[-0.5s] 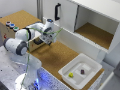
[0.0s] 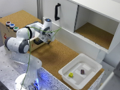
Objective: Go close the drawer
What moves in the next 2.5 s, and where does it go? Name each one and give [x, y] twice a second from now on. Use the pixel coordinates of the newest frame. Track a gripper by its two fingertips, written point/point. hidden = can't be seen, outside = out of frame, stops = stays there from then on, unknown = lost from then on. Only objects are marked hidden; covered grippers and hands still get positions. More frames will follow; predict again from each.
wooden drawer with black handle: [36, 40] [34, 38] [33, 36] [32, 34] [32, 33] [32, 33]
gripper: [48, 40]/[47, 40] [45, 38]/[45, 38] [42, 35]/[42, 35] [39, 32]/[39, 32] [43, 34]/[43, 34] [51, 37]/[46, 35]

